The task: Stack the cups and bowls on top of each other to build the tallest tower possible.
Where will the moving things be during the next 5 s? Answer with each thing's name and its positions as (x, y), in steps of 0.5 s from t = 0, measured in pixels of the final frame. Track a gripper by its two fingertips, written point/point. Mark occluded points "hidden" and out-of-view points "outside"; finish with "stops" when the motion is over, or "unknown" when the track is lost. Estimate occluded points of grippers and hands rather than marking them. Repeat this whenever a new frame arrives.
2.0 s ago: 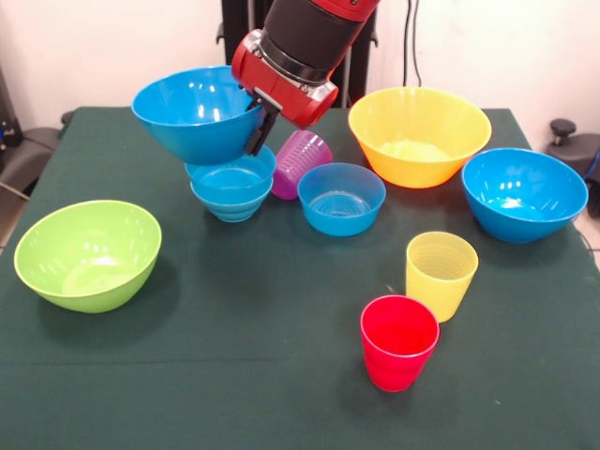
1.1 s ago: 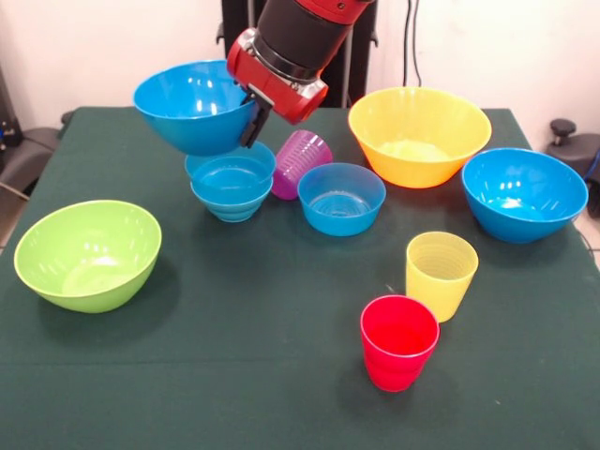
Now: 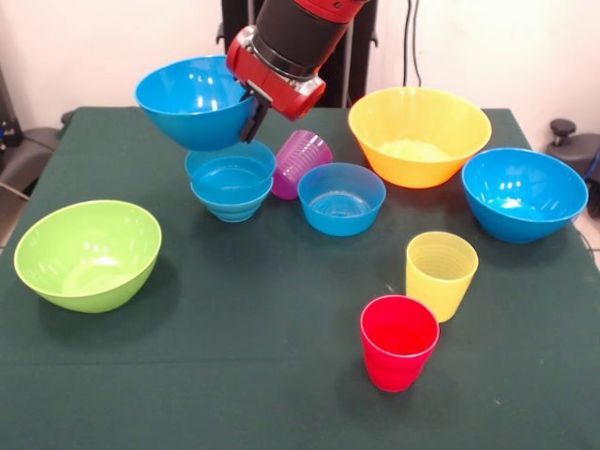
large blue bowl: (197, 103) (201, 104) (210, 105) (211, 110) (202, 119) (201, 122) (215, 127) (230, 138) (234, 145) stops
gripper: (240, 138)/(240, 138) (241, 138)/(241, 138) (251, 140)/(251, 140) (253, 141)/(253, 141) (247, 151)/(247, 151) (238, 153)/(238, 153) (249, 156)/(249, 156) (268, 161)/(264, 158) (290, 170)/(265, 150) stops

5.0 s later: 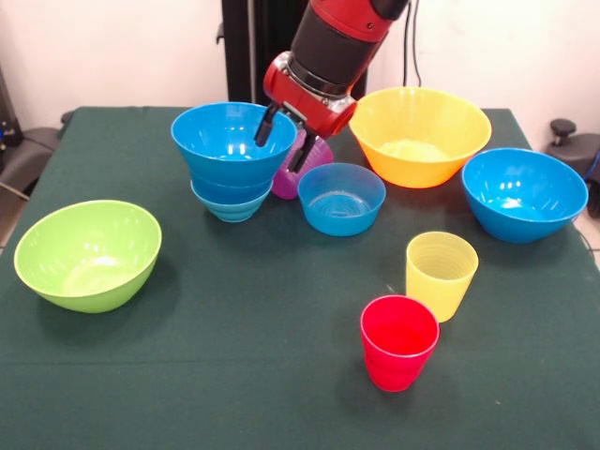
gripper: (289, 169)/(265, 149) (299, 151)/(274, 131) (313, 118)/(289, 98) (313, 121)/(289, 102) (319, 136)/(294, 117) (329, 146)/(303, 128) (343, 146)/(317, 130) (358, 154)/(332, 138) (360, 161)/(334, 146) (354, 171)/(327, 156) (351, 183)/(323, 168)

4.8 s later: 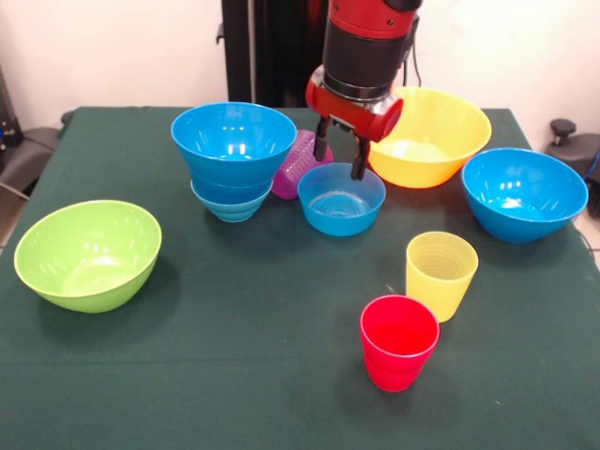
gripper: (353, 177)/(326, 162) (337, 196)/(309, 181) (287, 216)/(259, 200) (244, 222)/(217, 206) (248, 225)/(220, 210) (249, 229)/(221, 214) (232, 231)/(204, 217) (222, 233)/(194, 220) (217, 233)/(189, 220) (189, 226)/(161, 212) (164, 226)/(136, 211)

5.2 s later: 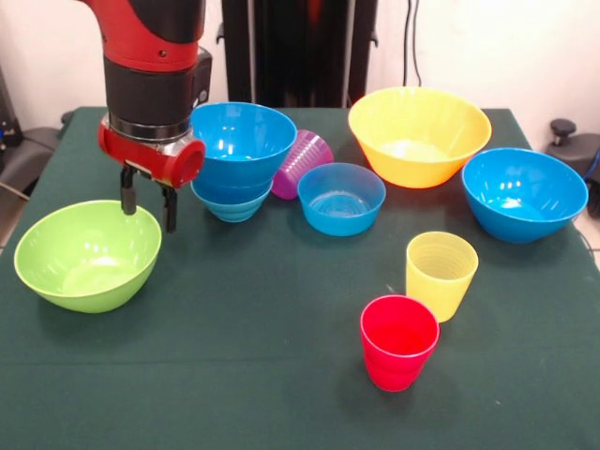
green bowl: (88, 256) (88, 256) (88, 256) (95, 252) (97, 249) (79, 254) (78, 248) (86, 217) (92, 184) (95, 156) (98, 125)
gripper: (165, 230)/(137, 216) (173, 233)/(144, 220) (182, 244)/(153, 232) (184, 268)/(156, 256) (159, 269)/(153, 266) (143, 267)/(143, 267) (142, 264)/(142, 264) (145, 236)/(145, 236) (149, 200)/(149, 200) (151, 174)/(151, 174) (156, 143)/(156, 143)

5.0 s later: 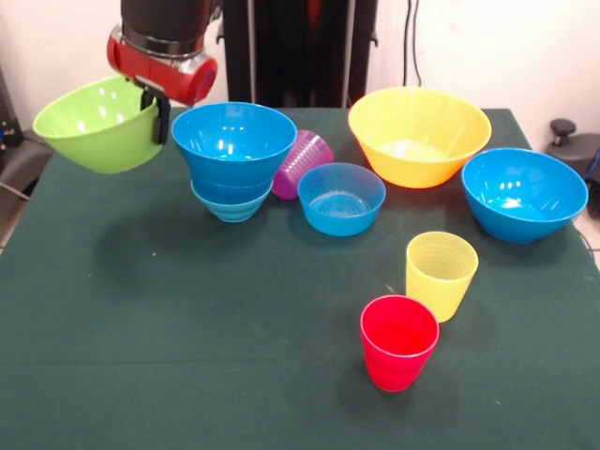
green bowl: (98, 125) (101, 90) (107, 64) (142, 66) (178, 67) (179, 66) (178, 75) (183, 80) (185, 78) (195, 77) (216, 80)
gripper: (156, 142)/(156, 142) (160, 109)/(160, 109) (167, 82)/(167, 82) (205, 83)/(205, 83) (238, 84)/(238, 84) (238, 84)/(238, 84) (235, 95)/(235, 95) (238, 103)/(238, 103) (235, 103)/(235, 103) (245, 102)/(245, 102) (265, 104)/(265, 104)

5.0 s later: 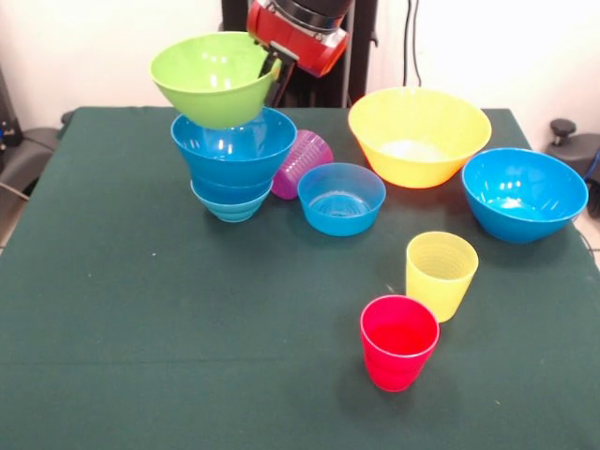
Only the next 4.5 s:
green bowl: (216, 80) (231, 83) (229, 89) (225, 98) (227, 102) (231, 123) (232, 137) stops
gripper: (265, 104)/(265, 104) (281, 107)/(281, 107) (277, 114)/(277, 114) (272, 124)/(272, 124) (274, 127)/(274, 127) (288, 134)/(261, 116) (290, 135)/(263, 117) (291, 135)/(263, 117) (292, 135)/(264, 117) (296, 136)/(268, 118)

